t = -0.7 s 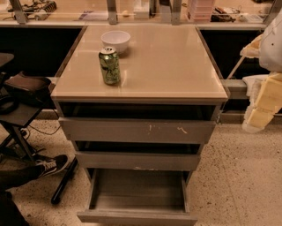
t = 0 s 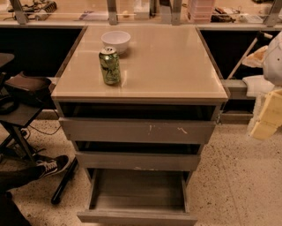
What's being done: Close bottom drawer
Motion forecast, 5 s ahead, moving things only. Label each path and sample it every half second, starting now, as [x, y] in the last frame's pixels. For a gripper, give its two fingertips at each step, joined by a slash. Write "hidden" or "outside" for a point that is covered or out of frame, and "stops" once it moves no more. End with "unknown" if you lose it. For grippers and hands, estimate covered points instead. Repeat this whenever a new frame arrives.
robot gripper: [251, 136]/[243, 62] [211, 171]/[207, 100] [172, 206]/[171, 137] [157, 224]/[162, 177] [151, 224]/[163, 185] [172, 224]/[174, 191] [181, 224]/[178, 196] [178, 224]/[177, 199] [180, 224]/[182, 205] [183, 224]/[187, 213] [182, 224]/[185, 220]

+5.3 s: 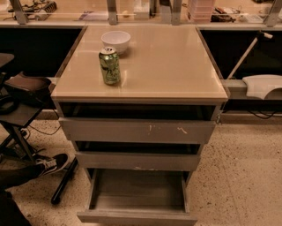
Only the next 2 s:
gray bottom drawer: [137, 199] [137, 199] [138, 196] [138, 190] [139, 183]
robot gripper: [182, 224]/[187, 224] [176, 224]/[184, 224] [168, 224]/[180, 218] [162, 224]/[177, 207] [156, 222]/[171, 194]

